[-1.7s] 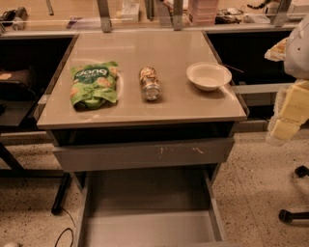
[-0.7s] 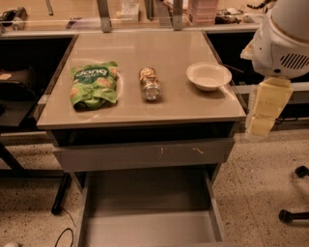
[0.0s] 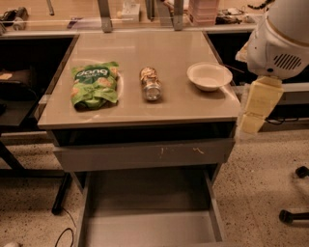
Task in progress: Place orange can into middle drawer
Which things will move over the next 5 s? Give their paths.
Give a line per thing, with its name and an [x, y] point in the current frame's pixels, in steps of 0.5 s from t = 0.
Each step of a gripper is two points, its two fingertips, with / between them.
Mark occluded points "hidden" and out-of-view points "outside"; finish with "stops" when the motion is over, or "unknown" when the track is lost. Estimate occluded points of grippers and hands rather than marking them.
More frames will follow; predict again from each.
robot gripper: [244, 137]/[236, 59] [207, 112]/[214, 48] [188, 102]/[201, 45] [176, 97]/[191, 45] [158, 88]/[176, 44] [151, 89]/[171, 48] [142, 91]/[164, 55] [138, 94]/[162, 60] [138, 92]/[164, 60] [138, 90]/[165, 59] [137, 91]/[167, 62]

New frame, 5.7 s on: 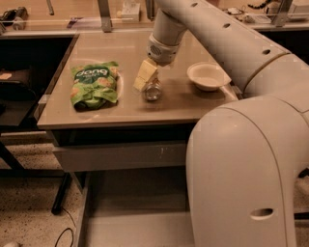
orange can: [150, 83] [150, 83] [150, 83] [150, 86] [150, 87] [150, 88] [159, 89] [170, 93] [176, 97] [184, 110] [189, 127]
robot gripper: [136, 93]/[169, 68] [130, 93]/[164, 69] [127, 95]/[162, 72] [134, 96]/[157, 79] [137, 96]/[156, 81] [137, 96]/[156, 81] [146, 98]/[165, 83] [155, 102]/[175, 86] [160, 107]/[181, 90] [166, 119]/[189, 101] [170, 135]/[194, 117]

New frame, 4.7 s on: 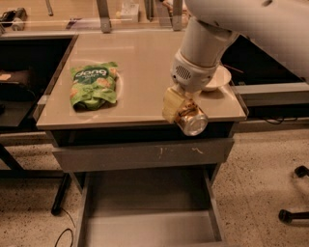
orange can: [186, 114] [191, 134] [188, 159] [181, 186] [174, 213] [175, 214] [174, 215] [175, 218] [172, 219] [168, 218] [167, 218]
robot gripper: [168, 123]/[192, 105] [171, 141]/[196, 123] [169, 164]/[192, 148] [163, 188]/[185, 176] [157, 213]/[178, 203] [158, 213]/[179, 203] [160, 213]/[179, 203] [161, 215]/[180, 206] [159, 215]/[178, 206] [156, 213]/[173, 206] [155, 212]/[172, 207]

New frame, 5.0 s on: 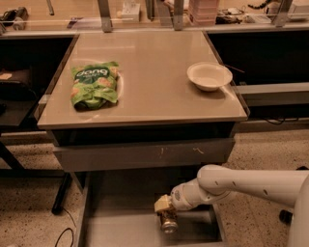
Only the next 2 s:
orange can: [167, 218] [162, 217] [159, 217] [158, 217] [156, 217]
robot gripper: [155, 212]/[172, 207] [151, 212]/[167, 207] [148, 211]/[165, 207] [147, 210]/[164, 207] [146, 210]/[163, 207]

